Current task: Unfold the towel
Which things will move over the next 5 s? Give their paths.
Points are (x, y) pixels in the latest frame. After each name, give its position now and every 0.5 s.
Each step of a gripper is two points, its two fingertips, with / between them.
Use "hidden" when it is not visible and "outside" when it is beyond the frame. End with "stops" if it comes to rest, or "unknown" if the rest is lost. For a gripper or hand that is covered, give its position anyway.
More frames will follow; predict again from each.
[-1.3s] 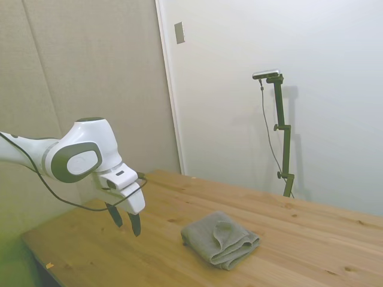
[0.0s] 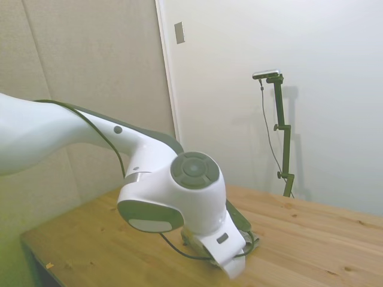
gray towel: (220, 240) (220, 240) (220, 240) (220, 240) (220, 240) (219, 239) (216, 234) (208, 226) (194, 225) (182, 228) (181, 230)
gripper: (220, 265)/(201, 239) (222, 269)/(202, 243) (219, 268)/(199, 244) (217, 267)/(199, 248) (211, 264)/(202, 254) (207, 253)/(207, 252) (194, 211)/(194, 211) (176, 186)/(176, 186) (152, 191)/(152, 191) (139, 198)/(139, 198) (137, 198)/(135, 196)

